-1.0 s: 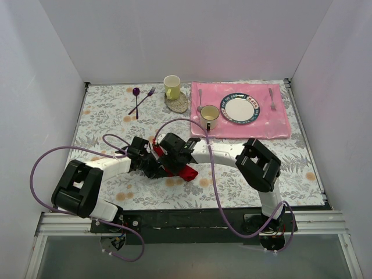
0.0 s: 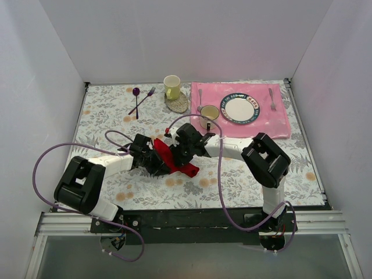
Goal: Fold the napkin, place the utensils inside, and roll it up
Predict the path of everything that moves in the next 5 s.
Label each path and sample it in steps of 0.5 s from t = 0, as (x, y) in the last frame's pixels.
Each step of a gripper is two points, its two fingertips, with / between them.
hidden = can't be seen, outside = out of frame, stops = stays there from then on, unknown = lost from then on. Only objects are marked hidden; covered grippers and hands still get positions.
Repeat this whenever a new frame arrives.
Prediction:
robot's left gripper: (168, 172)/(170, 170) (166, 165)/(169, 162) (166, 166)/(171, 158) (165, 165)/(171, 155) (164, 164)/(171, 153) (166, 159)/(174, 147) (166, 163)/(174, 150) (169, 160)/(173, 154) stops
robot's right gripper: (176, 165)/(177, 163) (176, 164)/(177, 163) (175, 164)/(177, 163) (175, 164)/(177, 163) (175, 164)/(177, 163) (175, 164)/(177, 163) (175, 164)/(176, 163) (174, 164)/(177, 163) (173, 167)/(183, 155) (174, 165)/(184, 153) (175, 172)/(182, 164)

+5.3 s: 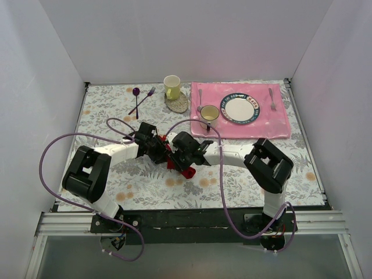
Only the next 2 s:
robot's left gripper: (167, 159)/(172, 155) (164, 149)/(173, 141) (162, 153)/(172, 144) (165, 158)/(174, 149) (163, 165)/(173, 156)

